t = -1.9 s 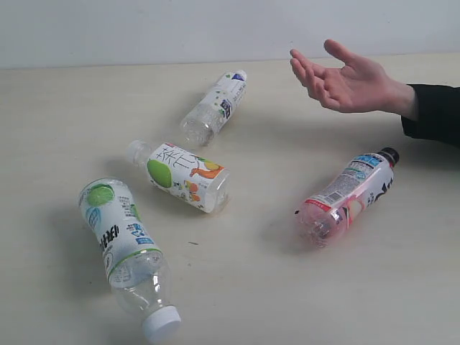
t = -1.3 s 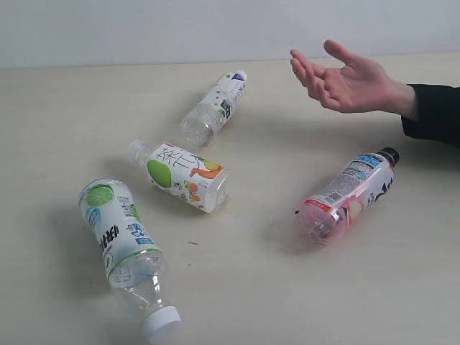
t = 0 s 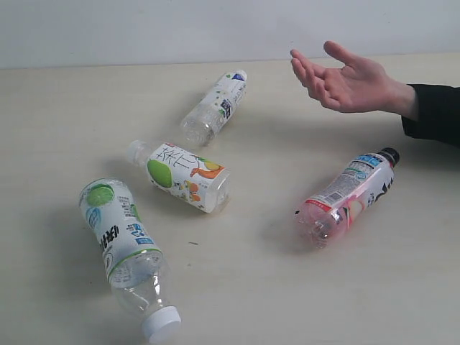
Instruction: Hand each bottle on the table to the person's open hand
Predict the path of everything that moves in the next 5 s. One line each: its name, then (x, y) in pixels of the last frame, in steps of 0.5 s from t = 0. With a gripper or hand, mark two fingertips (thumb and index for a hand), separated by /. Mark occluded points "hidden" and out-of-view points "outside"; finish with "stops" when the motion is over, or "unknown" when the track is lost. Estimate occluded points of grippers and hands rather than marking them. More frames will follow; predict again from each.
pink bottle with black cap: (347, 198) (347, 198) (347, 198) (347, 198) (347, 198) (347, 198) (347, 198) (347, 198) (360, 170) (374, 143) (401, 115)
person's hand: (326, 45)/(292, 51) (325, 45)/(292, 52) (325, 46)/(291, 52) (324, 47)/(290, 52) (324, 47)/(291, 52) (324, 48)/(291, 52) (324, 48)/(291, 52) (323, 49)/(291, 52) (323, 50)/(291, 54) (323, 51)/(290, 56) (323, 53)/(290, 62)
robot's right gripper: outside (385, 136)/(385, 136) (377, 161)/(377, 162) (341, 167)/(396, 187) (335, 147)/(395, 183) (341, 145)/(404, 192) (322, 172)/(379, 214) (313, 183)/(364, 219) (325, 191)/(355, 212) (330, 161)/(368, 171) (367, 123)/(410, 116)

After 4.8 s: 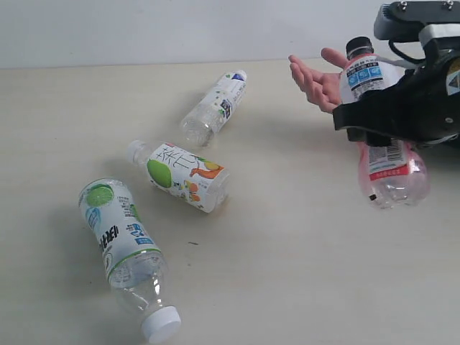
pink bottle with black cap: (382, 127) (392, 110) (377, 103) (353, 110) (350, 112) (347, 113) (353, 102) (377, 72) hidden hidden hidden
person's hand: (323, 52)/(290, 57) (327, 62)/(290, 72) (332, 77)/(290, 90) (346, 78)/(292, 94) (346, 79)/(293, 96) (346, 80)/(294, 95) (350, 65)/(302, 83) (369, 21)/(329, 48) outside outside outside
robot's right gripper: (348, 133)/(389, 130) (364, 105)/(407, 93) (347, 112)/(381, 98) (328, 122)/(359, 109) (324, 122)/(360, 107) (317, 117)/(370, 96) (388, 36)/(390, 35) outside outside outside outside

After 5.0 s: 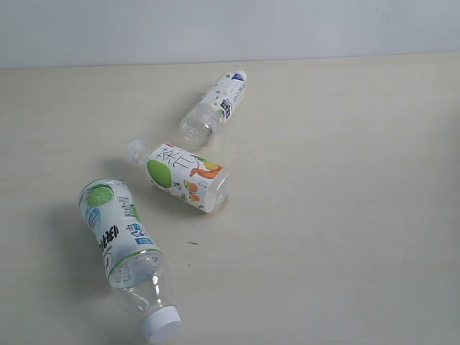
person's hand: outside outside outside outside outside (350, 43)/(316, 57) (346, 55)/(309, 71) (343, 68)/(302, 86) (342, 68)/(301, 86) (342, 68)/(300, 86) (343, 69)/(300, 90)
robot's right gripper: outside outside outside outside outside outside outside outside (431, 90)/(432, 89) (315, 102)/(339, 92) (227, 130)/(262, 100)

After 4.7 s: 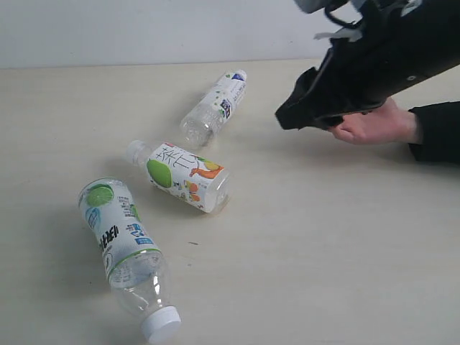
tea bottle with orange fruit label: (181, 176) (181, 176) (181, 176) (181, 176) (181, 176) (181, 176) (181, 176) (181, 176) (181, 176) (179, 171) (171, 151)
robot's right gripper: (278, 124)/(306, 105) (206, 141)/(239, 108) (203, 175)/(227, 139) (190, 189)/(212, 150) (188, 185)/(210, 148) (188, 185)/(210, 148) (192, 202)/(214, 165) (191, 201)/(214, 162) (193, 207)/(216, 168) (195, 203)/(214, 172) (189, 181)/(209, 149)

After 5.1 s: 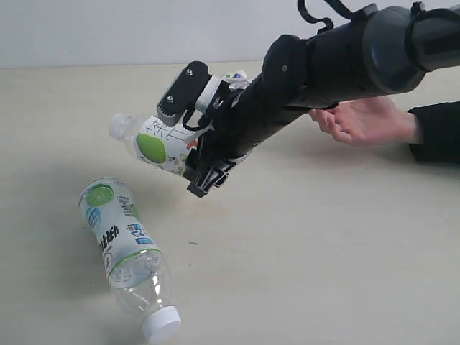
tea bottle with orange fruit label: (170, 148) (200, 112) (304, 98) (408, 83) (382, 101) (364, 118) (361, 121) (358, 121) (356, 113) hidden hidden
person's hand: (341, 73)/(300, 95) (340, 74)/(300, 94) (339, 74)/(300, 94) (339, 75)/(300, 95) (341, 82)/(305, 102) (346, 87)/(312, 106) (348, 88)/(318, 104) (349, 86)/(318, 104) (348, 73)/(305, 101) outside outside
robot's right gripper: (188, 179)/(208, 146) (190, 127)/(219, 95) (308, 76)/(354, 44) (395, 114)/(446, 97) (361, 137)/(403, 124) (350, 146)/(389, 134) (349, 146)/(389, 133) (341, 147)/(397, 129) (402, 72)/(439, 61) outside outside

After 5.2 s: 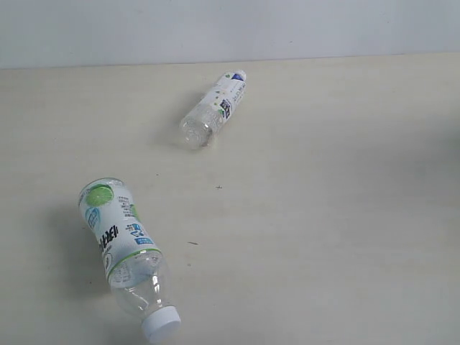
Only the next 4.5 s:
person's hand: outside outside outside outside outside (345, 55)/(302, 75) (343, 67)/(296, 94) (342, 68)/(294, 97) stops
robot's left gripper: outside outside outside outside outside outside outside outside (68, 218)/(67, 218) (115, 234)/(114, 234)

